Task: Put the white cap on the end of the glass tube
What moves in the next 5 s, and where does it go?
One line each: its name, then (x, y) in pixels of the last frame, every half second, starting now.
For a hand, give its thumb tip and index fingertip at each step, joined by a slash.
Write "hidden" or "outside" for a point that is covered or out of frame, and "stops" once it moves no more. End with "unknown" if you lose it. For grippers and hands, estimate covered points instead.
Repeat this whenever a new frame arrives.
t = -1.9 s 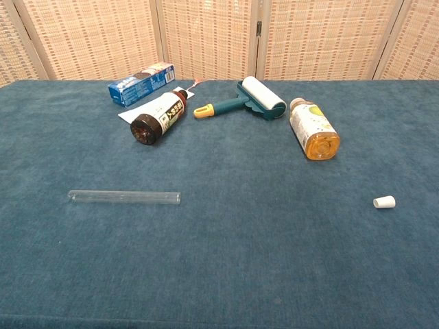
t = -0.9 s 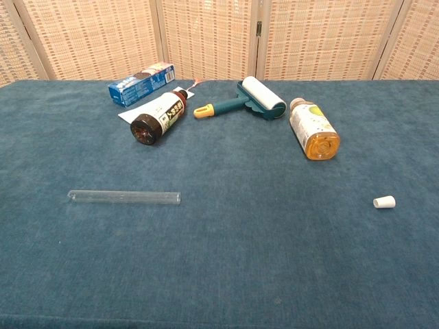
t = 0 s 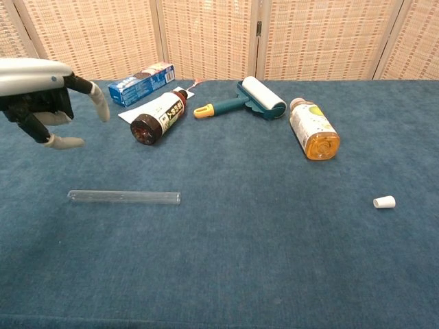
clear glass test tube: (124, 197) (124, 197) (124, 197) (124, 197) (123, 198) (121, 198) (105, 176) (62, 132) (49, 132) (49, 148) (47, 154)
left robot hand: (82, 143)/(106, 120) (107, 175)/(120, 159) (126, 195)/(137, 181) (133, 200)/(142, 188) (133, 202)/(138, 191) (132, 204)/(134, 193) (114, 182)/(117, 171) (70, 139)/(73, 127) (55, 141)/(60, 127) (55, 156)/(60, 142) (52, 162)/(58, 148)
right robot hand: outside outside outside outside outside outside outside outside outside (438, 182)/(405, 182) (433, 194)/(394, 199)

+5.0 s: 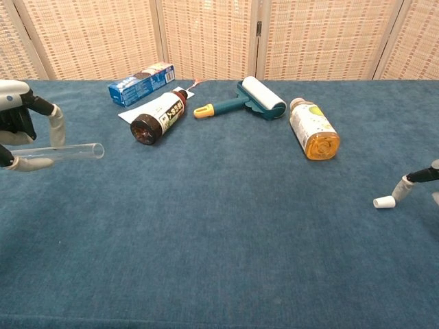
clear glass test tube: (47, 154) (46, 155) (44, 152) (41, 147) (40, 153) (40, 160) (40, 162) (39, 162) (38, 162) (53, 137) (106, 107)
small white cap: (384, 202) (376, 201) (371, 200) (371, 200) (371, 200) (371, 200) (371, 200) (371, 200) (370, 200) (360, 161) (311, 53)
left robot hand: (52, 162)/(58, 148) (51, 163)/(56, 149) (49, 160)/(54, 146) (47, 156)/(52, 142) (46, 162)/(51, 148) (45, 169)/(51, 154) (46, 171)/(51, 156) (46, 171)/(51, 156) (44, 171)/(49, 157) (58, 144)/(62, 130) (110, 112)/(113, 100)
right robot hand: (433, 194)/(394, 199) (423, 191)/(383, 196) (426, 172)/(385, 169) (438, 138)/(395, 109) (411, 168)/(385, 145) (395, 192)/(379, 176) (385, 202)/(372, 187) (378, 203)/(369, 191) (375, 202)/(366, 192) (365, 163)/(356, 153) (320, 54)/(311, 42)

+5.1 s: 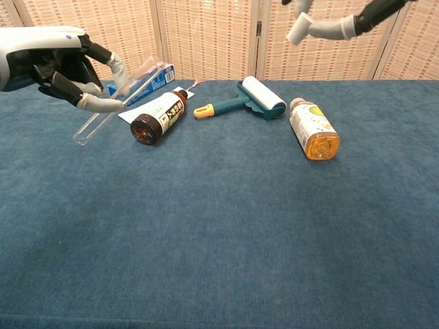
clear glass test tube: (119, 101) (150, 105) (157, 107) (159, 107) (160, 111) (160, 116) (160, 120) (154, 123) (146, 125) (139, 139) (148, 163)
small white cap: (300, 29) (254, 20) (231, 41) (218, 48) (210, 53) (203, 59) (198, 66) (198, 73) (194, 88) (189, 125) (197, 171)
left robot hand: (122, 106)/(125, 95) (152, 110)/(154, 99) (160, 112)/(161, 101) (162, 113)/(164, 102) (163, 115)/(165, 105) (164, 120)/(165, 110) (164, 122)/(165, 112) (161, 124)/(163, 113) (151, 129)/(155, 117) (143, 146)/(148, 133) (153, 168)/(157, 158)
right robot hand: (309, 29)/(300, 16) (263, 19)/(254, 5) (239, 41)/(230, 28) (225, 48)/(217, 35) (217, 53)/(209, 40) (210, 59)/(203, 46) (204, 67)/(197, 54) (203, 77)/(196, 63) (214, 89)/(195, 51) (258, 83)/(225, 13) (310, 60)/(287, 0)

